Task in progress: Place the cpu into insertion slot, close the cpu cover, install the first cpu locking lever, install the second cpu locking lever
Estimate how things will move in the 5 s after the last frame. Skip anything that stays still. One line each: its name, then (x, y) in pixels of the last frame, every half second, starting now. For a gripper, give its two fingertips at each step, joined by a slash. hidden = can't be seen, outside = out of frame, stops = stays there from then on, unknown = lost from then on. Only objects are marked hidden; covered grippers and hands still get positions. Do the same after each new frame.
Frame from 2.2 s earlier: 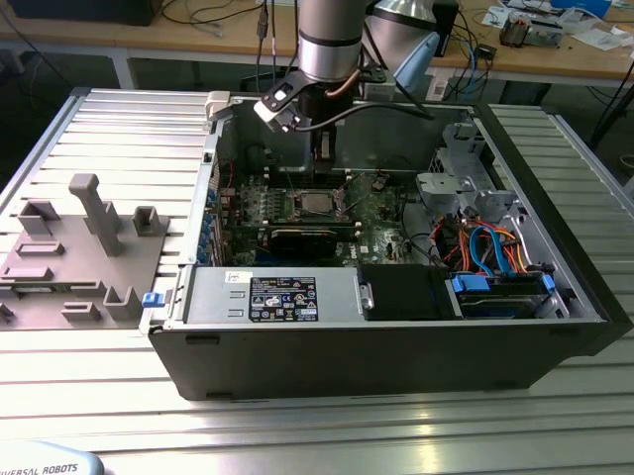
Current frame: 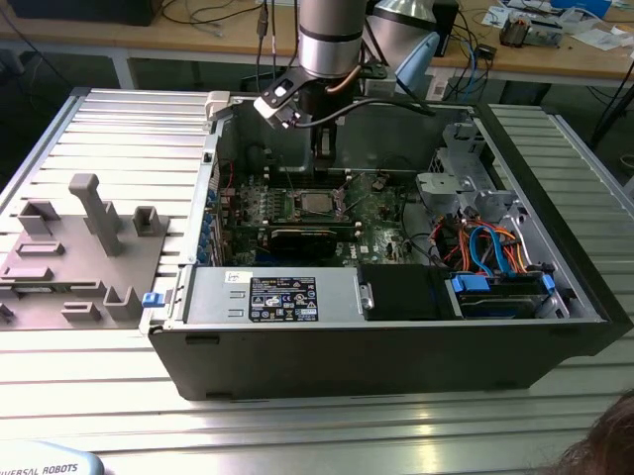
gripper: (319, 179)/(319, 179) (319, 179)/(319, 179) (320, 178)/(320, 177) (320, 172)/(320, 172) (320, 172)/(320, 172) (320, 172)/(320, 172) (323, 172)/(322, 172) (325, 172)/(325, 172) (326, 172)/(326, 172) (330, 172)/(330, 172) (333, 172)/(333, 172)

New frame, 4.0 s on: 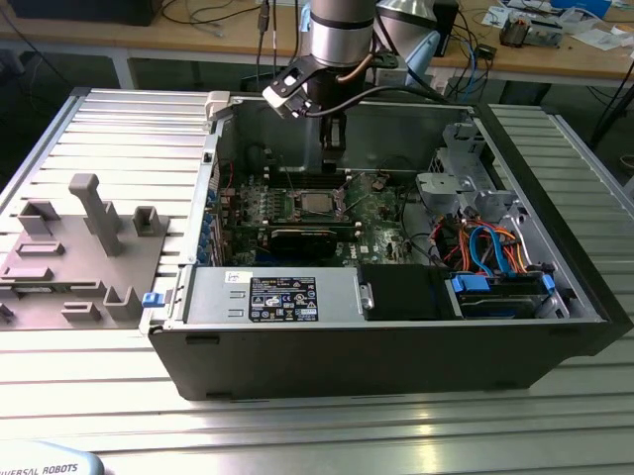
gripper: (326, 172)/(326, 172) (330, 172)/(330, 172) (333, 172)/(333, 172) (339, 172)/(338, 172) (346, 172)/(346, 172) (352, 173)/(352, 172) (356, 173)/(356, 172) (358, 173)/(358, 172) (362, 173)/(362, 173) (369, 174)/(369, 174) (374, 175)/(374, 175)

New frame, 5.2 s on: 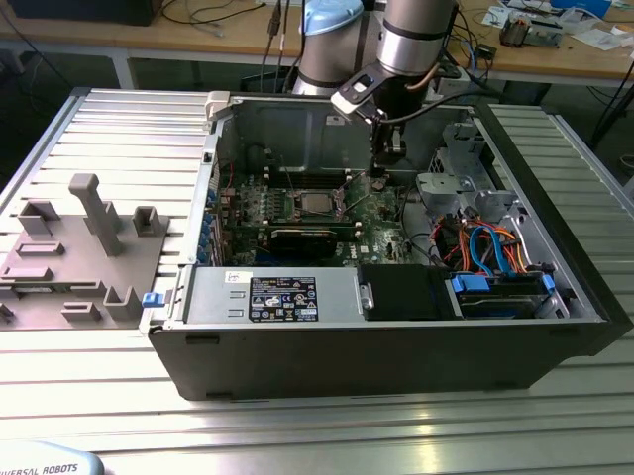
gripper: (375, 176)/(375, 176) (378, 178)/(378, 178) (379, 181)/(379, 181) (379, 184)/(379, 184) (377, 185)/(377, 184) (373, 185)/(373, 184) (371, 184)/(371, 184) (368, 184)/(368, 184) (365, 184)/(365, 184) (363, 184)/(363, 184) (359, 184)/(359, 184)

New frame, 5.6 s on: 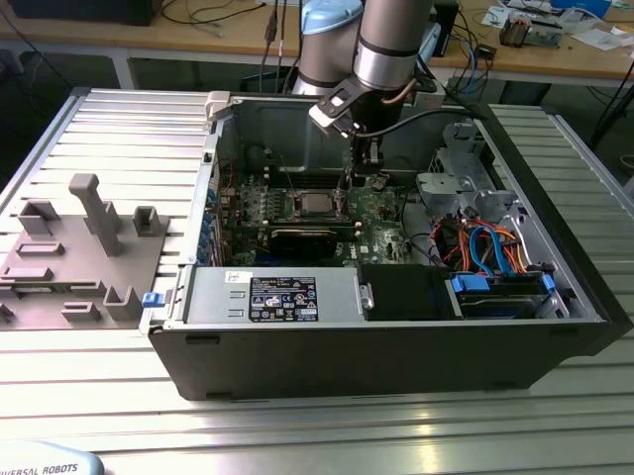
metal cpu cover: (340, 192) (339, 192) (338, 191) (334, 193) (323, 199) (317, 203) stops
metal cpu locking lever: (348, 198) (347, 198) (345, 197) (344, 197) (343, 197) (343, 197) (342, 197) (340, 198) (338, 198) stops
gripper: (356, 184)/(356, 184) (354, 184)/(354, 184) (351, 184)/(351, 184) (349, 184)/(349, 184) (348, 185)/(348, 184) (346, 186)/(346, 186) (344, 187)/(344, 186) (340, 188)/(340, 187) (336, 188)/(336, 188) (333, 189)/(333, 188) (330, 189)/(330, 189)

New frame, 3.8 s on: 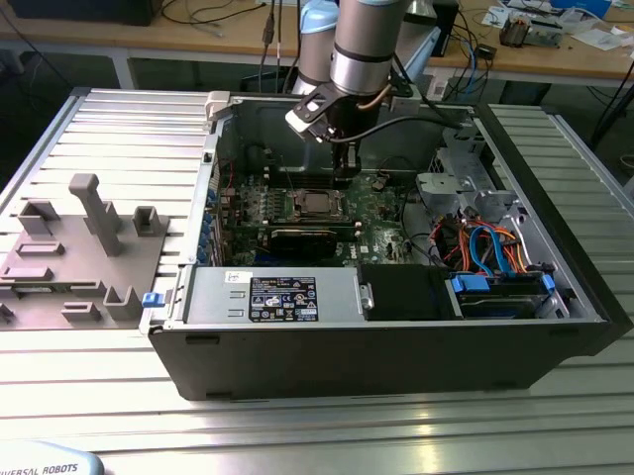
metal cpu locking lever: (339, 198) (337, 198) (336, 199) (334, 200) (332, 200) (330, 202) (328, 203) (325, 205) stops
gripper: (337, 188)/(337, 188) (334, 188)/(334, 188) (331, 189)/(331, 189) (328, 190)/(328, 189) (323, 191)/(323, 191) (318, 193)/(318, 193) (314, 195)/(314, 195) (310, 198)/(310, 198) stops

